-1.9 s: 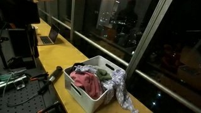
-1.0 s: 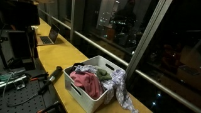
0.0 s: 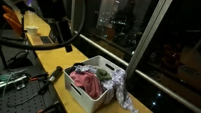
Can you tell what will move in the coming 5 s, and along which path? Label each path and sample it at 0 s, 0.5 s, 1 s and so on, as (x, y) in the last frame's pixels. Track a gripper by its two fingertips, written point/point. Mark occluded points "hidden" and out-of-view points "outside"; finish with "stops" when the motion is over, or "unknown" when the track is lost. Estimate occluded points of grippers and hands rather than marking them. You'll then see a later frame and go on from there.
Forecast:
pink garment: (87, 83) (87, 83) (87, 83) (88, 84) (89, 85) (87, 75) (82, 53) (77, 30) (74, 29) (72, 33) (70, 37)
lavender patterned garment: (114, 85) (114, 85) (114, 85) (115, 86) (116, 86) (113, 81) (105, 69) (98, 56) (91, 52) (84, 50) (77, 47)
dark garment: (78, 68) (78, 68) (78, 68) (78, 70) (78, 72) (78, 68) (78, 57) (77, 46) (74, 47) (69, 50) (65, 54)
gripper: (69, 52)/(62, 47) (93, 52)/(83, 47) (96, 67)/(88, 60) (95, 81)/(88, 73) (94, 90)/(89, 83) (93, 80)/(91, 77) (93, 55)/(91, 53) (84, 25)/(82, 24) (65, 17)/(63, 17) (63, 25)/(61, 24) (73, 32)/(71, 31)

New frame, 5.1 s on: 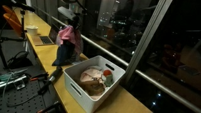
pink garment: (70, 37) (69, 46) (69, 55) (68, 62) stops
lavender patterned garment: (76, 47) (75, 50) (74, 53) (73, 55) stops
dark garment: (64, 55) (62, 57) (60, 60) (58, 62) stops
brown plush animal: (92, 87) (92, 87) (92, 87) (92, 87) (92, 87) (91, 88) (91, 87) (88, 71) (80, 45) (65, 28) (57, 23)
peach garment: (92, 80) (92, 80) (92, 80) (92, 80) (92, 80) (92, 82) (92, 84) (92, 81) (91, 69) (91, 67) (91, 70)
gripper: (74, 33)/(72, 32) (78, 37)/(72, 33) (93, 45)/(85, 41) (103, 68)/(95, 62) (100, 89)/(92, 80) (96, 93)/(89, 85) (93, 94)/(89, 87) (95, 77)/(94, 76) (93, 48)/(93, 48) (76, 30)/(76, 30) (66, 22)/(66, 22)

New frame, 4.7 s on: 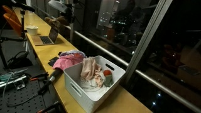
brown plush animal: (57, 23) (57, 24) (59, 29) (63, 41) (65, 55) (65, 57) stops
gripper: (69, 25)/(69, 25) (67, 25)/(67, 25) (71, 32)/(68, 31) (78, 37)/(72, 33) (81, 41)/(74, 37) (90, 52)/(82, 48) (99, 62)/(91, 57) (107, 67)/(98, 62) (106, 76)/(98, 71) (104, 85)/(96, 80) (101, 84)/(97, 81)

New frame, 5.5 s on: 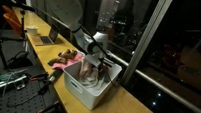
peach garment: (88, 68) (89, 61) (85, 46) (78, 40) (71, 39) (71, 49) (71, 52) stops
gripper: (98, 73)/(97, 73) (97, 51)/(97, 51) (87, 26)/(87, 26) (68, 11)/(68, 11) (71, 18)/(71, 18) (78, 27)/(73, 25) (93, 44)/(84, 41) (99, 64)/(91, 60) (99, 70)/(91, 66) (97, 77)/(90, 73) (96, 83)/(89, 78)

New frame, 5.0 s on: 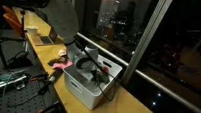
white cloth: (89, 80) (88, 80) (87, 79) (86, 60) (76, 37) (70, 34) (70, 45) (70, 55) (70, 57) stops
gripper: (96, 83)/(89, 78) (93, 81)/(90, 79) (90, 75)/(89, 74) (92, 57)/(92, 57) (85, 29)/(85, 29) (68, 31)/(68, 31) (72, 40)/(67, 38) (85, 42)/(77, 38) (96, 50)/(88, 46) (102, 66)/(94, 61) (102, 75)/(94, 69)

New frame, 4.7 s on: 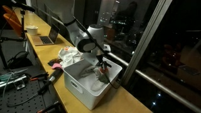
white towel: (94, 77) (94, 77) (94, 77) (95, 76) (96, 63) (92, 40) (71, 27) (69, 38) (67, 49) (67, 54) (67, 54)
gripper: (102, 70)/(95, 65) (101, 76)/(94, 71) (98, 76)/(95, 73) (100, 70)/(99, 69) (101, 53)/(100, 52) (93, 29)/(91, 29) (73, 15)/(71, 14) (68, 27)/(67, 26) (73, 30)/(67, 27) (88, 31)/(78, 29) (103, 43)/(93, 40)

